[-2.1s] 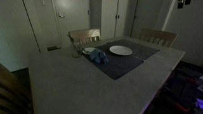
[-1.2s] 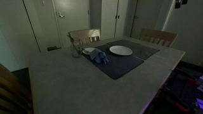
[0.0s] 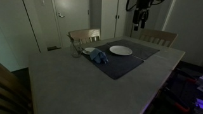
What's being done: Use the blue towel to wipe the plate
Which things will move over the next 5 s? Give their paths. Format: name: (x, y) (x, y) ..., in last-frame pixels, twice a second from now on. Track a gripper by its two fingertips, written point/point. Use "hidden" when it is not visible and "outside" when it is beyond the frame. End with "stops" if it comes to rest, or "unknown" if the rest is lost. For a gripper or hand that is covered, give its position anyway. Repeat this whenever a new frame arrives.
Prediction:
blue towel: (99, 56) (99, 56) (99, 56) (99, 56) (99, 56) (99, 56) (99, 56) (99, 56) (99, 56) (100, 54) (103, 47)
gripper: (142, 28)/(136, 30) (136, 30)/(129, 32) (135, 30)/(129, 32) (124, 32)/(117, 35) (109, 43)/(100, 46) (104, 51)/(94, 54) (106, 53)/(96, 56) (103, 56)/(98, 57) (101, 56)/(100, 56) (102, 54)/(101, 54) (105, 44)/(104, 44)

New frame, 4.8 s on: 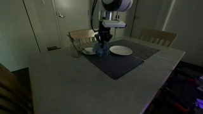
blue towel: (101, 49) (107, 43) (115, 40) (121, 43) (122, 46) (122, 46) (122, 46) (124, 48) stops
gripper: (103, 48)/(102, 48) (109, 40)/(108, 40) (118, 38)/(118, 38) (124, 41)/(123, 41) (125, 45)/(124, 45) (125, 45)/(124, 45) (125, 45)/(124, 45) (126, 46)/(125, 46) (129, 51)/(128, 51) (127, 51)/(126, 51) (126, 51)/(125, 51)

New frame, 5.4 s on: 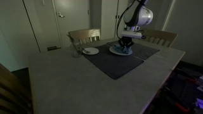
blue towel: (122, 49) (120, 49) (117, 49) (115, 48) (116, 48) (120, 48) (124, 48) (121, 49) (118, 48) (121, 48) (124, 47)
dark gray placemat: (133, 48) (133, 48) (133, 48) (133, 48) (133, 48) (136, 49) (138, 49) stops
gripper: (124, 51)/(123, 51) (121, 52)/(121, 52) (119, 52)/(118, 52) (117, 51)/(116, 51) (117, 49)/(117, 49) (126, 48)/(125, 48) (127, 50)/(127, 50) (123, 52)/(122, 52) (119, 51)/(119, 51) (119, 49)/(118, 49) (126, 48)/(125, 48)

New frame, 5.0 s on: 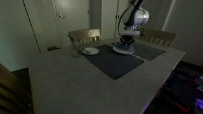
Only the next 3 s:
blue towel: (124, 47) (127, 48) (125, 50) (119, 50) (112, 49) (108, 51) (104, 54)
gripper: (126, 48)/(125, 48) (130, 50)/(129, 50) (128, 52)/(127, 52) (123, 53)/(122, 52) (116, 48)/(115, 48) (109, 46)/(108, 45) (107, 52)/(106, 52)

